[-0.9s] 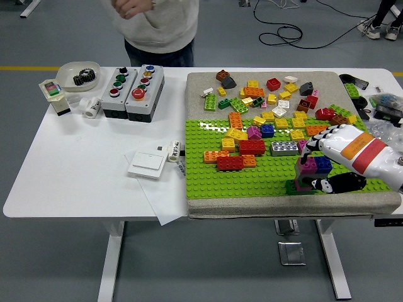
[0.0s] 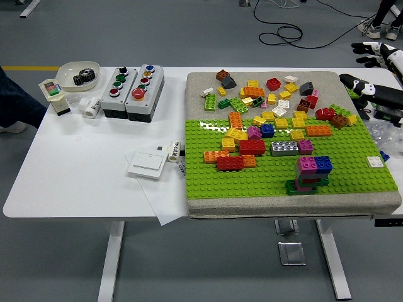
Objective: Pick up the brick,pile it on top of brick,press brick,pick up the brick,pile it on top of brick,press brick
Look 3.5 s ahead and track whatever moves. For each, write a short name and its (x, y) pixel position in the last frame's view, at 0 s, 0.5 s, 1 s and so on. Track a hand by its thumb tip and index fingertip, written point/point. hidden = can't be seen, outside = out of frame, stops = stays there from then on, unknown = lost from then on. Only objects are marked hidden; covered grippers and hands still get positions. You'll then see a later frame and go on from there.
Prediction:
white and black robot hand: (341, 77)/(353, 45) (372, 56)/(373, 48) (387, 60)/(378, 63) (391, 62)/(381, 66) (395, 63)/(382, 67) (398, 64)/(383, 68) stops

